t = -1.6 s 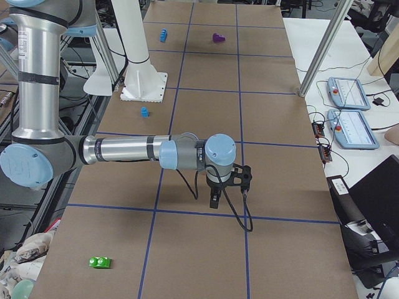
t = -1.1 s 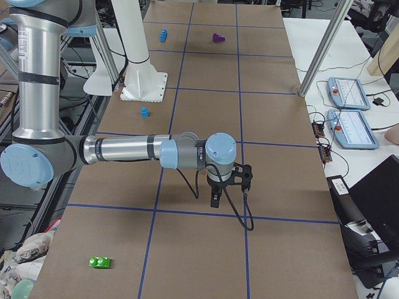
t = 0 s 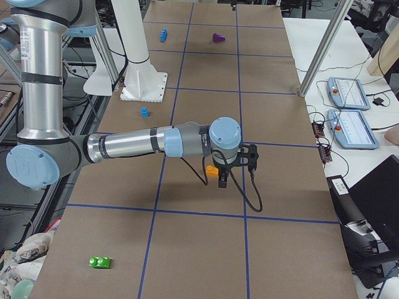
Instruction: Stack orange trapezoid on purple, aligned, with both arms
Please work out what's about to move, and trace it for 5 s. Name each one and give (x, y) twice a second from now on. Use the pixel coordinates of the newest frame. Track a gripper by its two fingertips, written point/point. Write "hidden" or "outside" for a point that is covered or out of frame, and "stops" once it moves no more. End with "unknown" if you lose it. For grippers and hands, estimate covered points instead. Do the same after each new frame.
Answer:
purple trapezoid block: (218, 38) (218, 38) (218, 38) (218, 38) (218, 38) (219, 39) (223, 50) (229, 64) (229, 73) (227, 80) (225, 87)
robot's left gripper: (230, 9)/(232, 12) (224, 26)/(226, 32) (217, 35)/(219, 41) (215, 35)/(216, 42) (214, 38)/(215, 42) (214, 40)/(214, 42) (224, 46)/(224, 48) (227, 63)/(227, 66) (226, 79)/(225, 82) (223, 85)/(222, 88) (223, 84)/(221, 91)
robot's right gripper: (225, 160)/(223, 182) (224, 161)/(222, 183) (223, 162)/(222, 184) (224, 161)/(223, 183) (225, 160)/(224, 182) (225, 160)/(224, 182) (225, 159)/(224, 181) (226, 159)/(224, 181) (230, 156)/(229, 178) (233, 154)/(231, 176) (233, 154)/(232, 176)

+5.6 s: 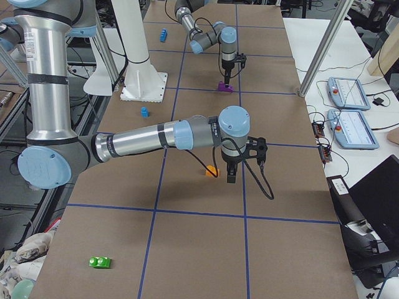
orange trapezoid block: (213, 171) (213, 171) (213, 171) (213, 171) (213, 171) (213, 170) (213, 169) (215, 162) (222, 131) (229, 99) (231, 81)
robot's left gripper: (233, 74)/(233, 82) (239, 58)/(239, 66) (239, 51)/(239, 59) (239, 51)/(238, 59) (238, 52)/(238, 60) (238, 52)/(238, 60) (238, 52)/(237, 60) (238, 52)/(237, 60) (241, 44)/(239, 52) (244, 27)/(241, 35) (244, 20)/(240, 27)
robot's right gripper: (232, 159)/(231, 180) (224, 151)/(225, 169) (213, 150)/(214, 166) (212, 156)/(213, 172) (213, 162)/(215, 178) (211, 164)/(213, 179) (211, 168)/(212, 176) (213, 161)/(214, 167) (227, 128)/(227, 133) (233, 89)/(232, 93) (228, 79)/(227, 83)

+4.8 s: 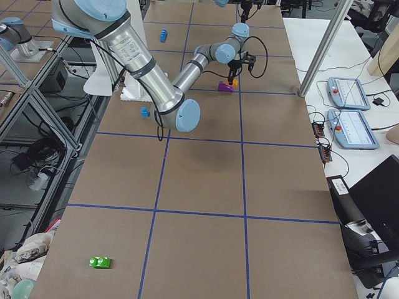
orange trapezoid block: (233, 82) (229, 79) (226, 77) (225, 79) stops
robot's left gripper: (244, 22)/(241, 29) (243, 19)/(240, 26) (243, 19)/(239, 26) (243, 19)/(239, 26) (243, 19)/(239, 26) (243, 19)/(239, 27) (243, 19)/(239, 27) (243, 20)/(239, 27) (243, 20)/(239, 27) (243, 19)/(240, 26) (242, 6)/(238, 12)
robot's right gripper: (231, 80)/(229, 84) (227, 77)/(226, 80) (226, 77)/(225, 80) (225, 78)/(224, 81) (224, 80)/(223, 83) (223, 81)/(222, 84) (224, 81)/(223, 85) (224, 82)/(223, 85) (226, 78)/(224, 85) (230, 67)/(227, 76) (234, 80)/(235, 91)

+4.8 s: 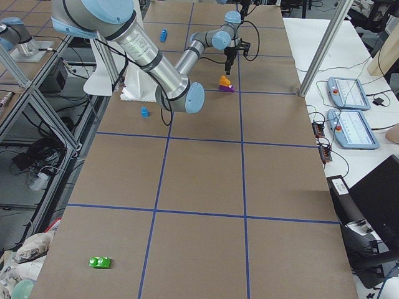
robot's left gripper: (244, 14)/(240, 20) outside/(233, 3) outside outside outside stops
robot's right gripper: (232, 66)/(230, 76) (241, 106)/(244, 119) (241, 148)/(246, 166) (232, 174)/(233, 194) (228, 183)/(228, 205) (227, 187)/(228, 209) stops

